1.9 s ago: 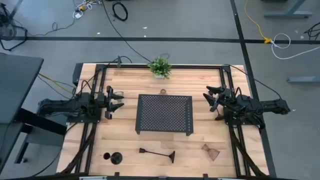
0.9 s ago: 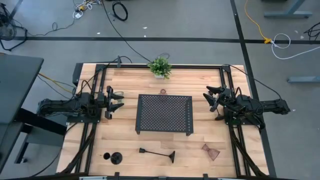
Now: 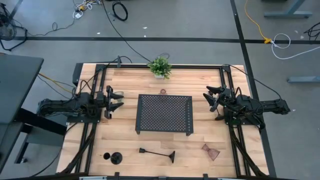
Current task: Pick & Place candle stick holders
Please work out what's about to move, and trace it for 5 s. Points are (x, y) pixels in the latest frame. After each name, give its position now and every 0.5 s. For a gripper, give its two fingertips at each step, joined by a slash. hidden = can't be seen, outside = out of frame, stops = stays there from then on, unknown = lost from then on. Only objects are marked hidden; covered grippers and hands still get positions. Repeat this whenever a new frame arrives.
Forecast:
robot's right gripper: (203, 93)/(206, 87) (203, 92)/(208, 85) (208, 87)/(211, 82) (213, 79)/(217, 77) (211, 77)/(218, 75) (205, 87)/(212, 83) (213, 100)/(221, 97) (209, 103)/(217, 100) (211, 105)/(217, 103) (209, 102)/(215, 100) (209, 102)/(214, 100)

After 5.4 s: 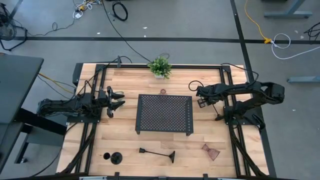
black metal candlestick holder: (214, 107) (214, 105) (211, 99) (203, 90) (192, 87) (180, 94) (176, 99) (176, 100) (172, 98) (168, 94) (163, 95)
robot's right gripper: (210, 101)/(211, 101) (211, 102)/(211, 102) (203, 94)/(203, 94) (196, 82)/(196, 82) (184, 78)/(184, 78) (176, 90)/(176, 90) (167, 101)/(167, 101) (172, 94)/(172, 94) (168, 92)/(168, 92) (165, 88)/(165, 88) (159, 89)/(159, 89)

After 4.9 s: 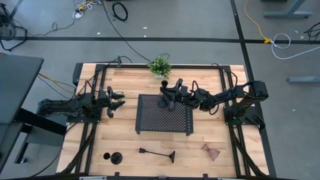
black metal candlestick holder: (163, 94) (163, 96) (164, 96) (178, 98) (181, 97) stops
robot's right gripper: (160, 88)/(160, 88) (159, 90)/(159, 90) (160, 90)/(160, 89) (176, 92)/(176, 92) (182, 90)/(182, 90) (181, 92)/(181, 91) (179, 94)/(182, 90) (179, 97)/(184, 89) (184, 104)/(191, 96) (192, 113)/(200, 104) (195, 126)/(202, 115)

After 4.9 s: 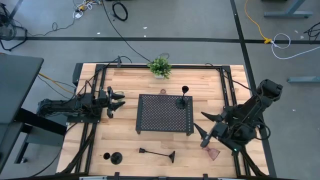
robot's right gripper: (194, 123)/(201, 113) (199, 140)/(203, 127) (192, 158)/(190, 146) (187, 166)/(186, 159) (198, 168)/(204, 163) (206, 159)/(211, 155) (205, 152)/(210, 148) stops

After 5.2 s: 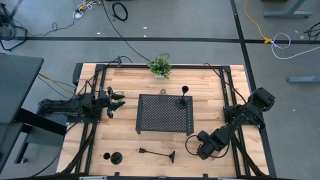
pink glass candle holder: (211, 152) (211, 152) (211, 152) (211, 152) (210, 152) (206, 145) (198, 135) (191, 126) (188, 124) (186, 124) (184, 125)
robot's right gripper: (204, 151)/(208, 147) (205, 150)/(208, 147) (206, 151)/(208, 148) (205, 151)/(207, 148) (205, 151)/(207, 148) (199, 143)/(201, 141) (193, 134)/(194, 132) (186, 123)/(187, 120) (182, 122)/(183, 118) stops

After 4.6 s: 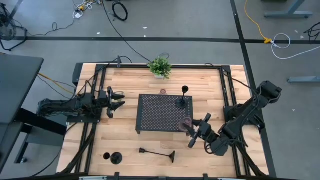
robot's right gripper: (183, 122)/(185, 119) (180, 123)/(183, 120) (180, 122)/(183, 119) (180, 121)/(183, 118) (180, 119)/(182, 116) (178, 121)/(180, 117) (176, 124)/(180, 117) (175, 125)/(181, 116) (175, 126)/(181, 116) (181, 126)/(188, 116) (188, 126)/(196, 116)

